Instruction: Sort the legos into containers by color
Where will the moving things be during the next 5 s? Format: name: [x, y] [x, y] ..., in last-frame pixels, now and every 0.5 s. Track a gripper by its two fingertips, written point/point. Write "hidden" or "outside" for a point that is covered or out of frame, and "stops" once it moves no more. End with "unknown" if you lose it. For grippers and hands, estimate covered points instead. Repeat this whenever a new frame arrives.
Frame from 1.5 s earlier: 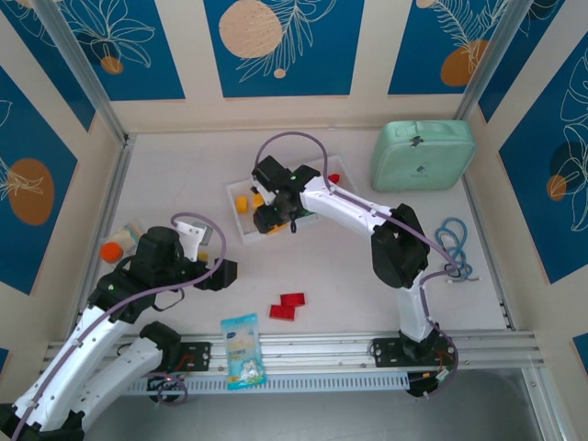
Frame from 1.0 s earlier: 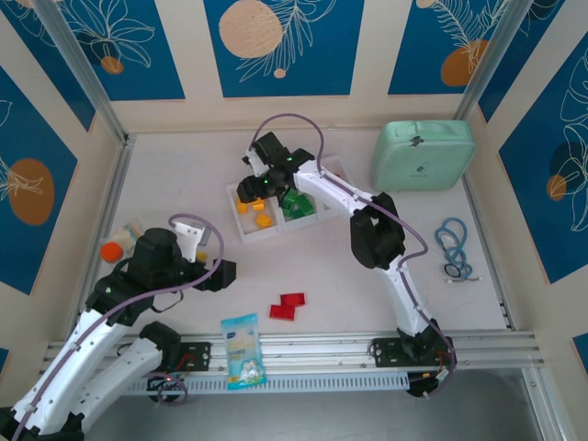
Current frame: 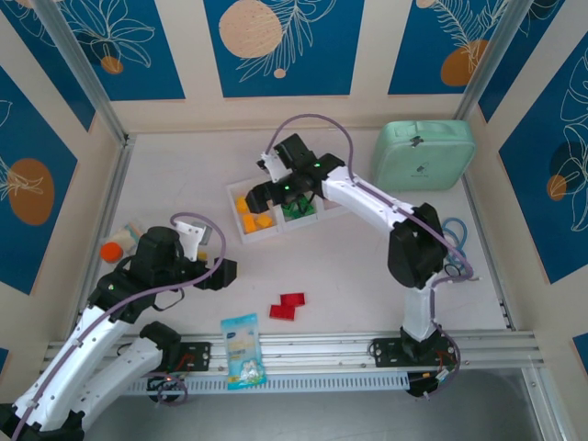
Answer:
red lego brick: [292, 300] [292, 300] [292, 300] hidden hidden hidden hidden [316, 177] [319, 167] hidden hidden
robot's left gripper: [207, 256]/[235, 264] [207, 256]/[235, 263] [205, 255]/[234, 263] [204, 255]/[233, 263] [204, 255]/[233, 263] [204, 255]/[233, 263] [204, 255]/[233, 263] [204, 254]/[233, 263] [205, 255]/[234, 263] [207, 256]/[235, 263] [221, 268]/[251, 276]
robot's right gripper: [253, 206]/[276, 197] [285, 271]/[292, 239] [307, 308]/[302, 275] [300, 312]/[294, 284] [299, 309]/[296, 289] [300, 302]/[298, 289] [305, 263]/[307, 254] [318, 187]/[325, 182] [318, 175]/[326, 172] [316, 182]/[332, 176] [314, 190]/[340, 172]

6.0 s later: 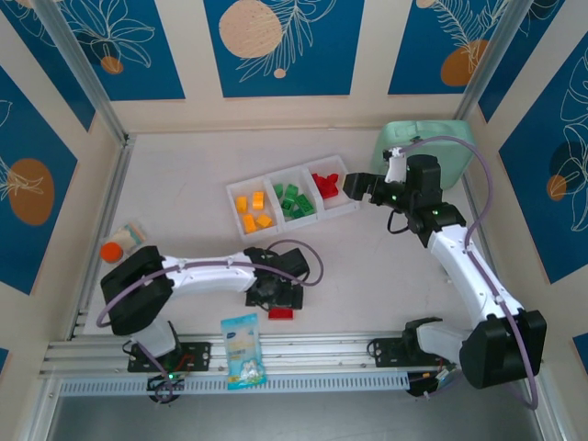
red lego brick: [280, 312] [279, 313] [278, 314] [276, 311] [271, 298] [257, 235] [249, 197] [253, 206] [255, 211] stops
robot's left gripper: [262, 301]/[293, 304] [267, 305]/[294, 307] [267, 307]/[294, 311] [268, 311]/[288, 315] [261, 293]/[281, 296] [238, 207]/[259, 208] [238, 195]/[257, 198] [233, 194]/[261, 197] [221, 190]/[252, 192] [253, 195]/[267, 220] [254, 193]/[255, 215]
robot's right gripper: [348, 180]/[374, 182] [353, 183]/[379, 190] [354, 185]/[381, 192] [354, 186]/[381, 193] [354, 186]/[381, 194] [356, 183]/[383, 191] [357, 183]/[385, 191] [356, 184]/[384, 191] [352, 185]/[380, 191] [350, 185]/[379, 188] [355, 187]/[384, 191]

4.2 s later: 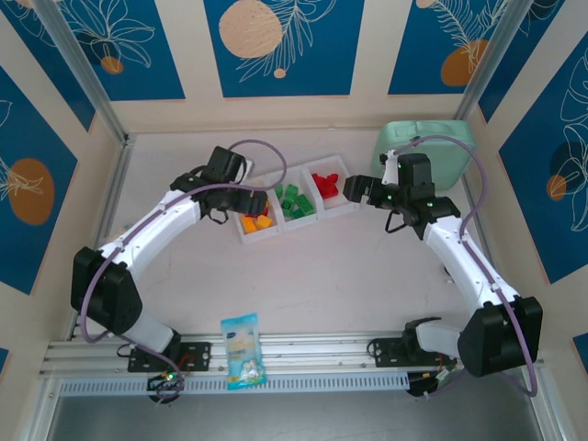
red lego brick: [255, 211] [255, 211] [255, 211] [255, 211] [257, 211] [258, 211] [256, 198] [300, 157] [330, 169] [343, 190] [343, 190]
robot's left gripper: [230, 194]/[258, 201] [255, 188]/[262, 212] [250, 200]/[252, 221] [250, 200]/[251, 219] [251, 200]/[253, 215] [255, 209]/[255, 214] [249, 196]/[250, 201] [292, 151]/[295, 155] [325, 169]/[328, 174] [295, 159]/[318, 182] [191, 206]/[226, 213]
robot's right gripper: [349, 186]/[378, 191] [353, 182]/[383, 186] [355, 186]/[383, 190] [354, 187]/[383, 191] [354, 187]/[383, 191] [355, 186]/[383, 191] [354, 187]/[383, 191] [359, 184]/[388, 189] [369, 198]/[398, 204] [370, 204]/[400, 210] [372, 219]/[404, 219]

